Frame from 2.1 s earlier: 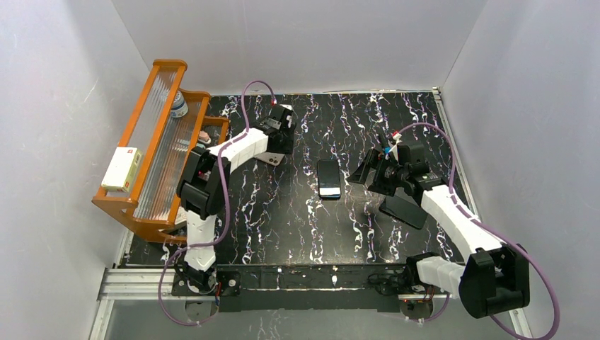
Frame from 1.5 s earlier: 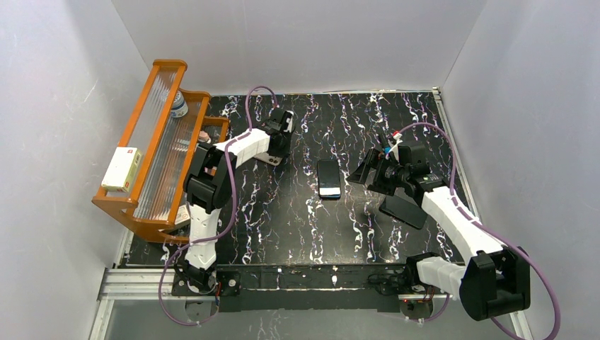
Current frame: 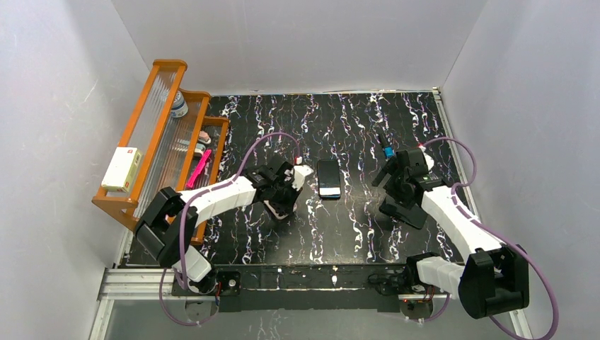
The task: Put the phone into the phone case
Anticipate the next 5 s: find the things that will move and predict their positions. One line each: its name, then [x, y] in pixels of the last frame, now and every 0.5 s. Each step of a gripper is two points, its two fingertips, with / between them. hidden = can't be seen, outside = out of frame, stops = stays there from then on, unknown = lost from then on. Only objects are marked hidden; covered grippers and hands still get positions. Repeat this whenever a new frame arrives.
black phone: [403, 211] [403, 211] [403, 211] [402, 214] [399, 223] [398, 225] [398, 226] [398, 227] [398, 227] [390, 226] [381, 225]
robot's left gripper: [290, 211]/[291, 212] [280, 196]/[297, 210] [269, 189]/[291, 206] [268, 189]/[289, 206] [266, 188]/[288, 205] [263, 186]/[286, 202] [260, 183]/[284, 199] [253, 180]/[279, 193] [252, 193]/[276, 197] [256, 201]/[272, 201] [264, 205]/[274, 205]
robot's right gripper: [375, 185]/[396, 200] [392, 179]/[411, 197] [385, 177]/[401, 188] [376, 184]/[391, 193] [358, 205]/[372, 214] [377, 204]/[393, 225] [389, 214]/[403, 236] [395, 217]/[406, 240] [395, 218]/[406, 238] [390, 219]/[404, 236] [373, 210]/[389, 224]

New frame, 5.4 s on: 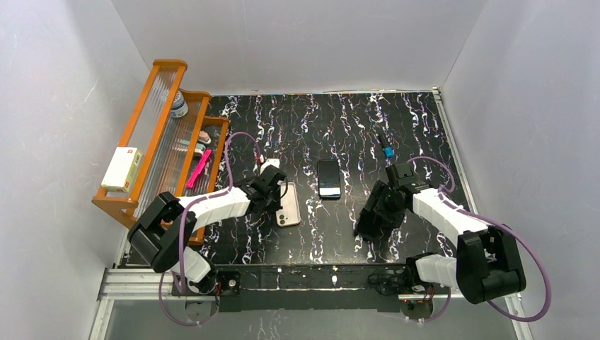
beige phone case: [287, 205] [296, 216] [305, 228] [309, 232] [309, 233] [300, 224] stops
black phone: [373, 224] [361, 224] [349, 226] [343, 222] [337, 216] [337, 215] [337, 215] [328, 214] [304, 215] [295, 219] [295, 221]
robot's left gripper: [275, 205]/[276, 205] [286, 216]/[287, 216] [294, 221]/[300, 220] [299, 227]/[304, 224] [296, 226]/[303, 226] [296, 222]/[297, 222] [281, 215]/[282, 214] [272, 212]/[290, 205] [249, 169]/[275, 162] [229, 176]/[257, 170] [228, 179]/[256, 173]
robot's right gripper: [362, 214]/[380, 225] [355, 212]/[372, 221] [343, 211]/[360, 218] [331, 213]/[347, 221] [329, 211]/[346, 219] [330, 208]/[347, 216] [330, 209]/[346, 216] [321, 207]/[337, 214] [292, 211]/[310, 214] [285, 220]/[303, 222] [285, 221]/[304, 224]

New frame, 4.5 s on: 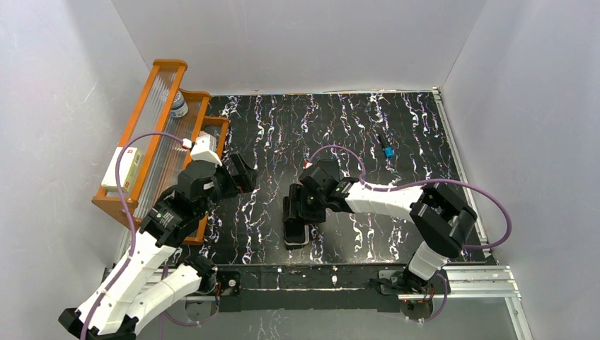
robot's left gripper: [229, 177]/[257, 171] [228, 179]/[256, 173] [228, 180]/[256, 174] [243, 190]/[266, 185] [268, 214]/[280, 210] [277, 225]/[285, 222] [283, 224]/[288, 221] [287, 221]/[289, 220] [288, 220]/[290, 219] [287, 223]/[291, 220] [284, 226]/[292, 222]
robot's right gripper: [285, 220]/[303, 222] [285, 221]/[304, 224] [285, 218]/[306, 221] [290, 215]/[307, 217] [308, 221]/[316, 222] [308, 219]/[313, 220] [308, 222]/[313, 223] [307, 223]/[311, 224] [307, 223]/[311, 224] [307, 223]/[311, 224] [306, 224]/[322, 225]

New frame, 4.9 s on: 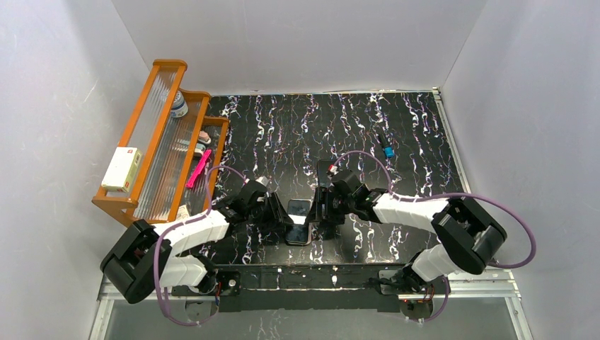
robot's right gripper: [306, 221]/[320, 223] [302, 240]/[321, 235] [297, 243]/[314, 235] [302, 241]/[311, 237] [304, 242]/[319, 237] [310, 222]/[325, 225] [304, 220]/[317, 225] [303, 217]/[315, 223] [302, 213]/[310, 220] [301, 217]/[306, 222] [303, 220]/[304, 221]

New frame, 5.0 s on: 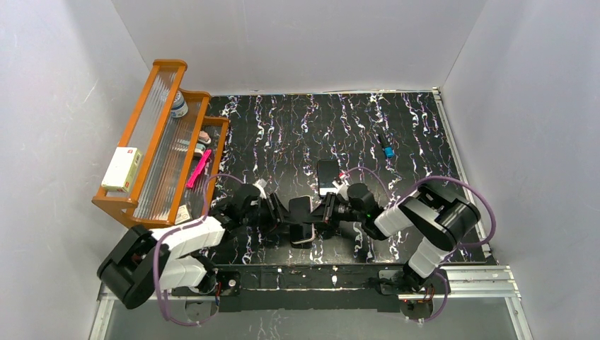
beige phone case: [301, 220] [313, 192] [316, 188] [314, 188] [307, 192] [307, 189] [310, 174] [312, 178] [309, 186] [307, 198] [307, 197]
black phone: [301, 219] [313, 192] [316, 188] [314, 188] [307, 192] [307, 189] [310, 174] [312, 178] [309, 186] [307, 198] [307, 197]
robot's left gripper: [289, 227]/[297, 221] [289, 186]/[304, 182] [300, 179]/[303, 175] [303, 170]/[302, 168] [303, 171]/[303, 171] [299, 178]/[303, 174] [297, 192]/[300, 187] [299, 192]/[300, 192] [294, 196]/[301, 190] [301, 182]/[304, 179] [301, 178]/[302, 177]
robot's right gripper: [303, 219]/[304, 220] [317, 189]/[317, 189] [320, 190]/[320, 190] [318, 190]/[317, 190] [310, 195]/[308, 195] [305, 186]/[305, 187] [310, 171]/[310, 172] [311, 175]/[311, 177] [308, 185]/[308, 186] [305, 197]/[305, 197] [308, 201]/[308, 205]

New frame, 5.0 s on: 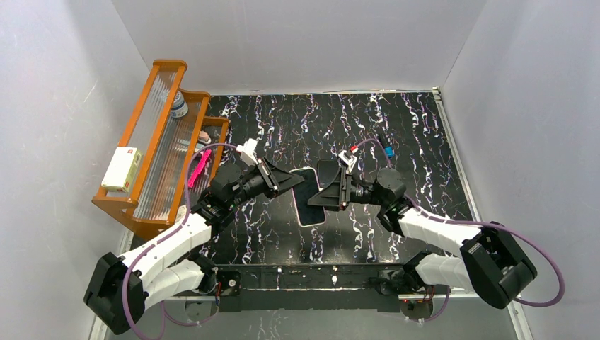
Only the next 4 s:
beige phone case: [307, 197] [307, 195] [306, 196] [304, 209] [304, 197] [298, 197] stops
black phone: [307, 197] [307, 195] [306, 196] [305, 209] [305, 197] [299, 197] stops
robot's left gripper: [302, 178]/[302, 177] [300, 176]/[301, 175] [298, 178]/[300, 177] [302, 193]/[304, 192] [302, 179]/[305, 179] [290, 185]/[299, 183] [278, 169]/[295, 166] [268, 169]/[289, 166] [264, 175]/[285, 173]
robot's right gripper: [307, 201]/[307, 204] [312, 212]/[312, 213] [312, 211]/[313, 214] [317, 200]/[325, 202] [321, 203]/[334, 206] [324, 205]/[339, 208] [332, 198]/[352, 203] [340, 178]/[361, 183] [346, 166]/[368, 173]

